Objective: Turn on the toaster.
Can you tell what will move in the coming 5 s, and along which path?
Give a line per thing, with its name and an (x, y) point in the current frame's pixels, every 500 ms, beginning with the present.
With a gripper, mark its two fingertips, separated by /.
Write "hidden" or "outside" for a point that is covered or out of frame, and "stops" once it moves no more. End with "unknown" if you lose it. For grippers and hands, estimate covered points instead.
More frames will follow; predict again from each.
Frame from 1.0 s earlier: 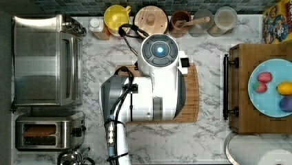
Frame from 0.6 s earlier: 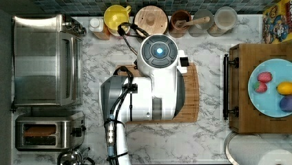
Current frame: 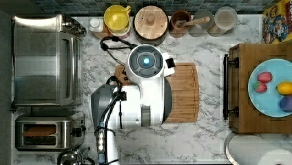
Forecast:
gripper: (140, 85)/(136, 83) (118, 95)/(114, 94) (99, 106)/(95, 106) (93, 121)/(88, 121) (83, 133)/(79, 133) (77, 138)/(73, 139) (76, 137)/(72, 138) (78, 135)/(74, 136) (79, 135)/(75, 135) (80, 133)/(76, 133) (80, 132)/(76, 132)

